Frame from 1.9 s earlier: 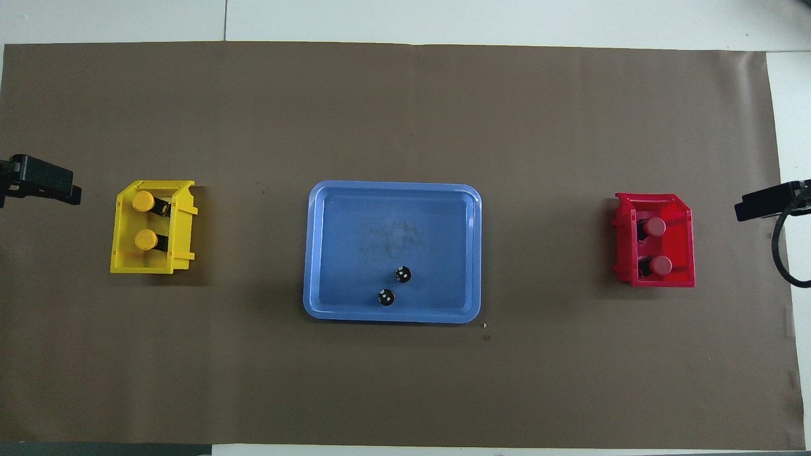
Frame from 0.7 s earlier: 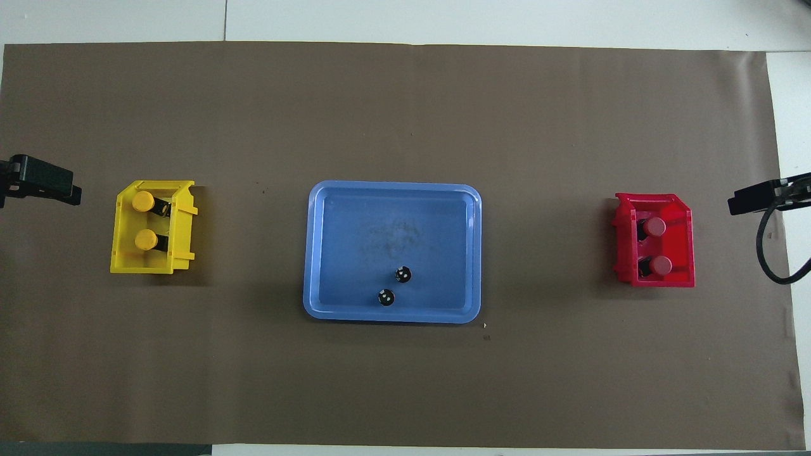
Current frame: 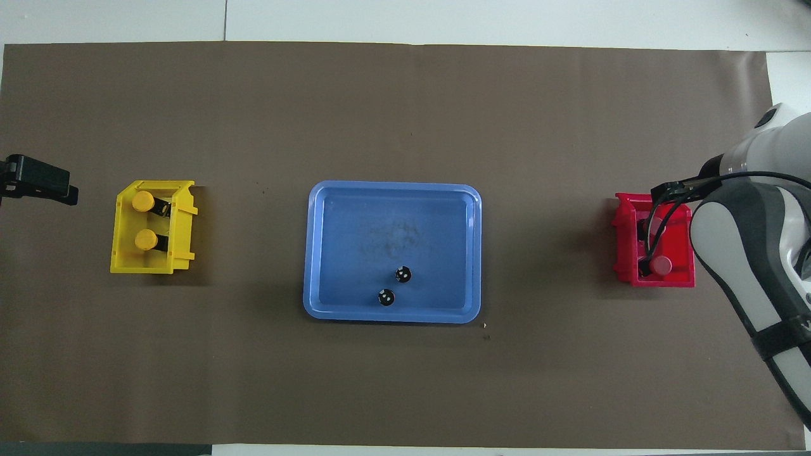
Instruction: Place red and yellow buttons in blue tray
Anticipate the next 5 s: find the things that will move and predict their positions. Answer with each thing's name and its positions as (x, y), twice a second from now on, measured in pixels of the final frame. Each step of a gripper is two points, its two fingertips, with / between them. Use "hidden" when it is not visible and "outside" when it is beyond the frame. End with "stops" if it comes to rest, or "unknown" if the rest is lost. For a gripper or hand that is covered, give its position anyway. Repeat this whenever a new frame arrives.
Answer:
red button: (651, 227) (651, 227) (651, 227) (651, 227) (651, 227) (651, 227) (675, 209) hidden hidden hidden hidden
robot's left gripper: (68, 195)/outside (62, 196)/outside (62, 196)/outside (62, 196)/outside (61, 196)/outside (57, 196)/outside (69, 187)/(6, 195) (112, 186)/(73, 192) (143, 185)/(107, 191) (150, 188)/(115, 194) (159, 196)/(124, 201)
robot's right gripper: (691, 194)/(656, 199) (677, 210)/(645, 214) (675, 216)/(643, 220) (674, 218)/(643, 222) (670, 221)/(641, 224) (664, 222)/(643, 225) (706, 195)/(682, 201) (584, 171)/(558, 176) (445, 206)/(421, 206) (419, 220)/(398, 220) (418, 224)/(397, 223)

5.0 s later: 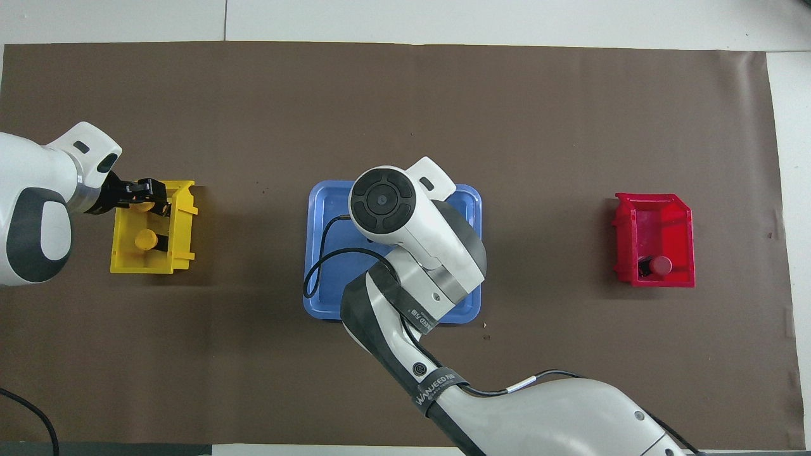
yellow button: (151, 204) (151, 204) (151, 204) (148, 203) (271, 204) (361, 222) (367, 227) stops
robot's left gripper: (160, 196)/(125, 201) (161, 199)/(127, 204) (154, 201)/(133, 204) (120, 189)/(95, 194) (276, 195)/(254, 203) (359, 221)/(339, 230) (368, 223)/(349, 232) (374, 216)/(343, 231) (261, 186)/(208, 196) (67, 191)/(0, 189) (134, 200)/(81, 202)
robot's right gripper: (417, 224)/(397, 223) (428, 218)/(388, 215) (576, 187)/(526, 188) (704, 232)/(660, 237) (688, 244)/(652, 248) (682, 247)/(650, 251) (679, 252)/(649, 257) (678, 255)/(649, 260) (673, 257)/(645, 262) (669, 257)/(648, 261) (685, 208)/(662, 215)

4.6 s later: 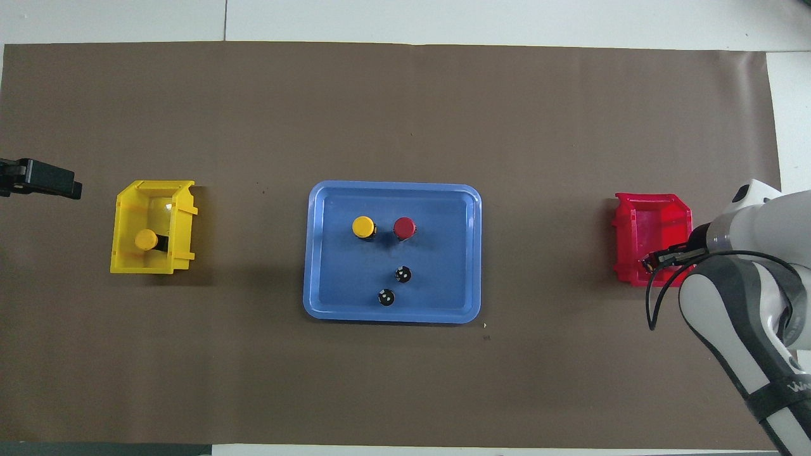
red button: (658, 262) hidden hidden hidden hidden hidden (455, 233) stops
yellow button: (151, 241) (151, 241) (151, 241) (151, 241) (147, 239) (129, 229) (111, 219) (173, 220) (265, 224) (317, 228) (321, 232)
robot's left gripper: (74, 189)/(7, 187) (144, 207)/(97, 209) (152, 223)/(119, 225) (149, 231)/(117, 234) (154, 232)/(119, 236) (157, 235)/(125, 239) (143, 227)/(121, 230) (142, 184)/(115, 191) (287, 210)/(266, 217) (320, 220)/(300, 227) (322, 225)/(303, 232)
robot's right gripper: (679, 252)/(658, 257) (648, 194)/(624, 200) (474, 209)/(451, 212) (466, 220)/(445, 222) (467, 226)/(446, 228) (504, 198)/(458, 200) (672, 185)/(604, 180) (789, 196)/(711, 193) (800, 204)/(724, 204) (799, 204)/(724, 206) (806, 213)/(730, 215)

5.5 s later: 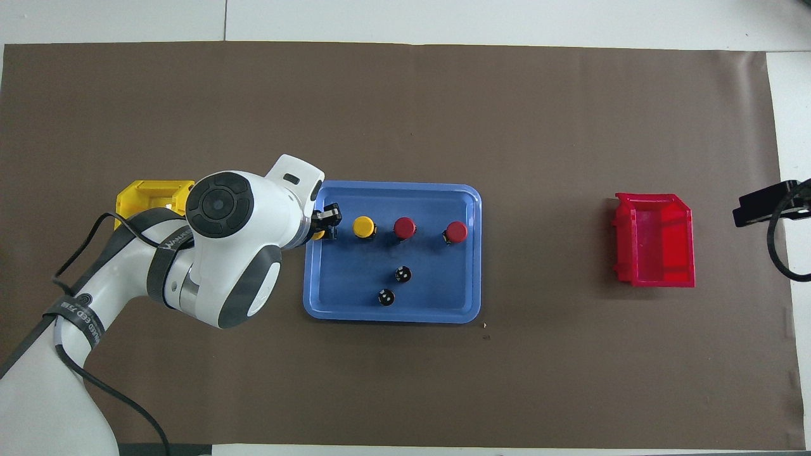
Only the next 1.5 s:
robot's left gripper: (324, 223)/(303, 230) (330, 219)/(293, 232) (272, 209)/(220, 216) (102, 176)/(34, 178)

